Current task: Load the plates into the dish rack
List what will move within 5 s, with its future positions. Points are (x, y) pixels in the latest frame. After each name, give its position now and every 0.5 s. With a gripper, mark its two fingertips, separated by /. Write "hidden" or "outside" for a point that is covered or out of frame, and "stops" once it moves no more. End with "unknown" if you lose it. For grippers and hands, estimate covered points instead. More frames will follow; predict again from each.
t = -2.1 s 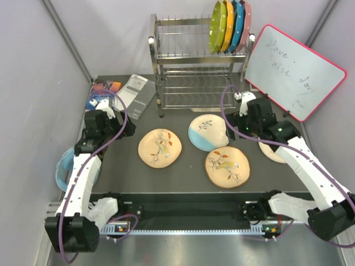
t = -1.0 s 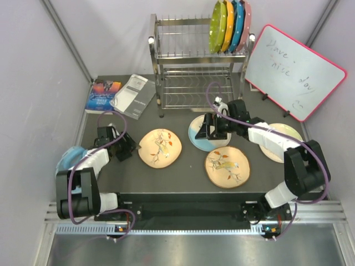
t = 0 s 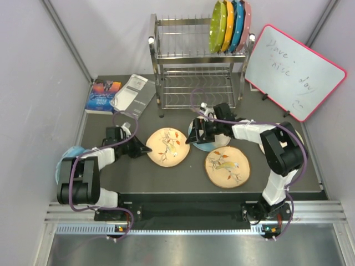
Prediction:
beige plate with bird pattern: (168, 147) (169, 153) (167, 154) (165, 153) (164, 150) (161, 147) (164, 149) (166, 154) (166, 153) (164, 144) (167, 138)
robot's left gripper: (150, 151)/(150, 151) (151, 155)/(151, 155) (149, 156)/(149, 156) (148, 156)/(148, 156) (147, 155)/(147, 154) (145, 151)/(145, 151) (148, 152)/(148, 152) (149, 153)/(152, 152) (149, 155)/(151, 154) (148, 149)/(150, 148) (146, 147)/(155, 144)
robot's right gripper: (186, 143)/(197, 143) (181, 146)/(190, 146) (174, 152)/(183, 152) (173, 148)/(178, 150) (170, 147)/(177, 148) (165, 142)/(168, 144) (167, 147)/(170, 148) (174, 158)/(177, 156) (173, 155)/(176, 154) (171, 143)/(173, 142) (167, 138)/(169, 137)

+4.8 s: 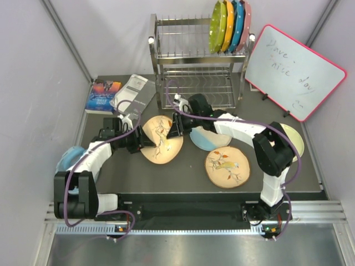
beige plate with bird pattern: (161, 140) (179, 134) (177, 93) (173, 32) (188, 6) hidden hidden (199, 16) (204, 16) (210, 16) (207, 18)
robot's left gripper: (147, 149)/(155, 145) (130, 138)/(142, 135) (121, 124)/(133, 122) (123, 126)/(134, 124) (127, 132)/(137, 130) (126, 131)/(136, 129) (131, 132)/(141, 131) stops
robot's right gripper: (167, 138)/(169, 137) (183, 133)/(185, 133) (185, 92)/(187, 90) (178, 36)/(183, 33) (189, 4)/(194, 4) outside (217, 3)/(222, 4) (203, 24)/(207, 24) (208, 19)/(212, 19) (215, 15)/(219, 16) (210, 24)/(214, 24)

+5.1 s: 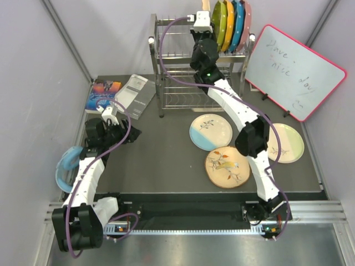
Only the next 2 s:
beige plate with bird pattern: (206, 18) (210, 24) stops
robot's right gripper: (210, 24)/(214, 24) (205, 15)/(219, 15) (216, 8)/(250, 4) (214, 141)/(228, 124) (223, 141)/(240, 126)

